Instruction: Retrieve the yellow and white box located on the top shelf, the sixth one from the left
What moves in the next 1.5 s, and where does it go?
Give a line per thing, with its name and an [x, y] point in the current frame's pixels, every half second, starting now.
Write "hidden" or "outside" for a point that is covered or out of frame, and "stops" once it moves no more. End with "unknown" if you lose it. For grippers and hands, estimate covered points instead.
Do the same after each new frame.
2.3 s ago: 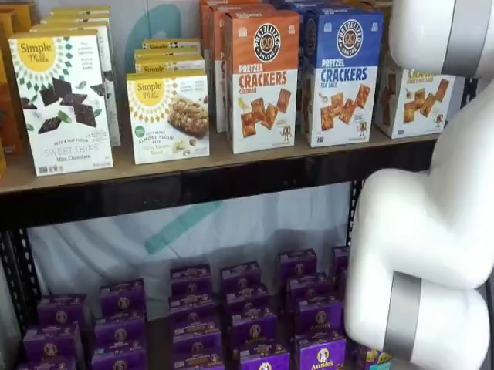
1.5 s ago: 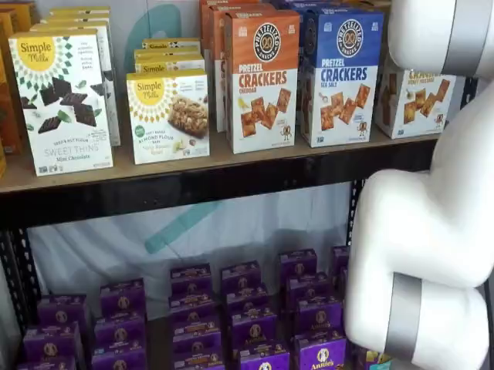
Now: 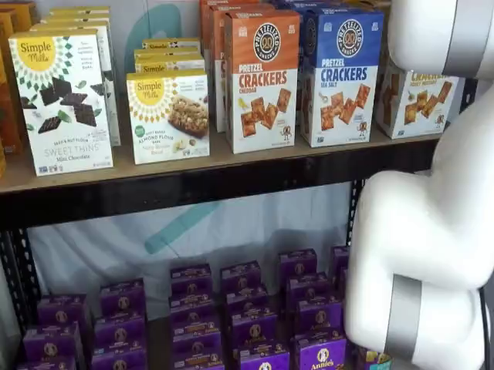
yellow and white pretzel crackers box: [421, 72] [426, 75] [431, 78] [436, 82]

